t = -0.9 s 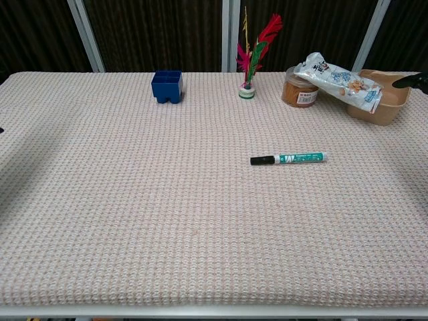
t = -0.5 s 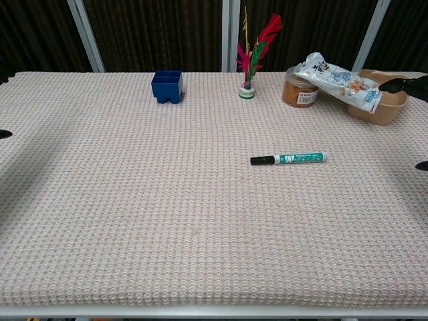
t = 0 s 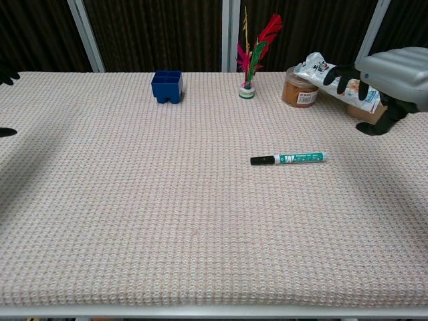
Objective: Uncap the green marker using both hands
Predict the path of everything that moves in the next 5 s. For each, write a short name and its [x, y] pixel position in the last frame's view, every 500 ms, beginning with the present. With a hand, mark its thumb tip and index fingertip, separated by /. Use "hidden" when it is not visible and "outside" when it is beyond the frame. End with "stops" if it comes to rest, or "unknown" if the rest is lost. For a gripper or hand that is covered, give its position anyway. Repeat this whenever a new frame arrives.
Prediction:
green marker: [294, 159] [294, 159] [294, 159] [294, 159] [294, 159] [294, 159] [296, 151] [287, 129] [265, 110] [238, 114] [210, 108]
black marker cap: [262, 160] [262, 160] [262, 160] [262, 160] [262, 160] [262, 160] [264, 155] [255, 131] [232, 110] [207, 115] [178, 109]
left robot hand: [17, 132]/[19, 77] [26, 137]/[31, 86] [27, 143]/[34, 93] [28, 146]/[36, 97] [28, 146]/[37, 97] [28, 148]/[36, 98] [28, 147]/[35, 98] [50, 124]/[55, 78] [93, 117]/[95, 77] [136, 122]/[139, 86] [147, 123]/[148, 90]
right robot hand: [356, 126]/[325, 84] [318, 139]/[305, 130] [323, 148]/[310, 138] [320, 156]/[308, 145] [313, 161]/[302, 151] [312, 164]/[302, 153] [313, 156]/[304, 145] [305, 135]/[297, 123] [284, 118]/[276, 104] [258, 123]/[251, 109] [230, 118]/[222, 103]

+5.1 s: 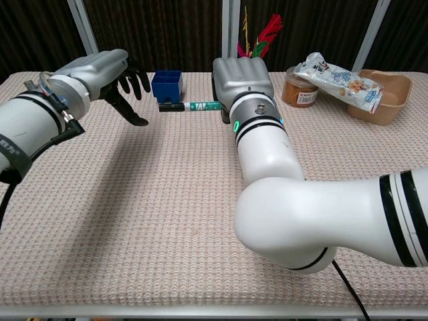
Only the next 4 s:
green marker: [204, 106] [203, 105] [203, 105] [201, 103] [203, 95] [253, 85] [311, 114] [329, 155] [320, 175]
black marker cap: [172, 107] [171, 106] [171, 105] [169, 103] [155, 101] [115, 92] [100, 131] [104, 154] [103, 153]
left robot hand: [148, 123]/[148, 91] [169, 113]/[167, 86] [170, 112]/[166, 93] [171, 110]/[166, 97] [159, 108]/[153, 95] [119, 100]/[110, 89] [105, 137]/[98, 122] [97, 148]/[100, 116] [67, 118]/[69, 80]
right robot hand: [224, 116]/[217, 101] [223, 114]/[215, 100] [223, 114]/[215, 100] [220, 113]/[212, 98] [218, 104]/[210, 88] [267, 95]/[259, 80] [323, 123]/[316, 106] [345, 144]/[337, 117] [379, 113]/[369, 72]

